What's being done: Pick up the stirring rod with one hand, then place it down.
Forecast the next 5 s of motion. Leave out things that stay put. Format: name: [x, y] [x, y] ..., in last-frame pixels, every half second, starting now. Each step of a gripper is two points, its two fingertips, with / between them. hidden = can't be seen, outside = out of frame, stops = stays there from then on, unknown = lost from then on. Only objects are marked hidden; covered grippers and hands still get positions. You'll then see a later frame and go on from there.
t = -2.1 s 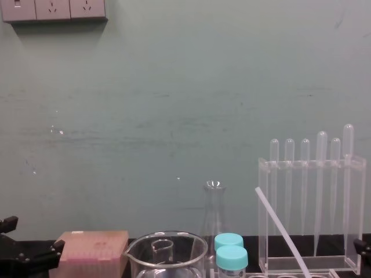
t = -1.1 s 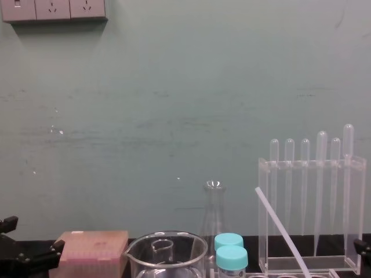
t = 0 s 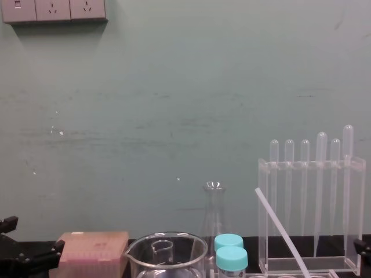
white stirring rod: [292, 248] [292, 248] [292, 248] [292, 248] [292, 248] [292, 248] [292, 248] [292, 248] [293, 243] [293, 207] [298, 167]
right gripper: [358, 245]/[370, 223] [359, 209]/[370, 187] [319, 161]/[363, 137] [267, 180]/[304, 160] [245, 210]/[279, 196] [245, 224]/[278, 210] [248, 221]/[275, 211] [255, 218]/[269, 213] [262, 210]/[266, 208] [266, 168]/[271, 165] [277, 123]/[281, 120]

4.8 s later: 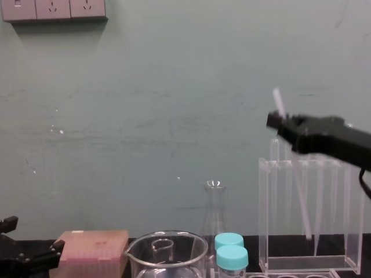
white stirring rod: [293, 164] [305, 171] [315, 176] stops
right gripper: [271, 120]/[275, 118] [285, 127]/[290, 124] [297, 133]/[302, 129] stops

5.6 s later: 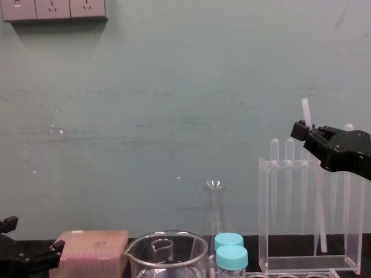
white stirring rod: [315, 175] [315, 175] [316, 163] [306, 175] [300, 196] [293, 224] [289, 239] [289, 239] [291, 247] stops
right gripper: [296, 131]/[301, 127] [296, 131]/[301, 127] [297, 119]/[303, 115] [286, 130]/[291, 127] [277, 151]/[282, 148] [266, 186]/[270, 182] [258, 205]/[263, 201] [258, 205]/[263, 201] [252, 207]/[264, 197] [246, 212]/[268, 193] [241, 171]/[268, 149]

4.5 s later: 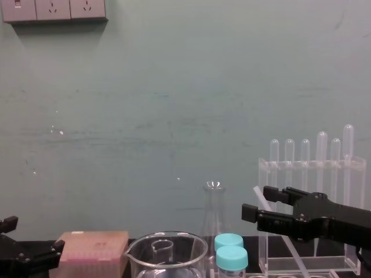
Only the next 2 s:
right gripper: [246, 212]/[268, 193] [241, 171]/[268, 149] [299, 172]/[336, 152] [307, 199]/[343, 181] [310, 209]/[346, 191]

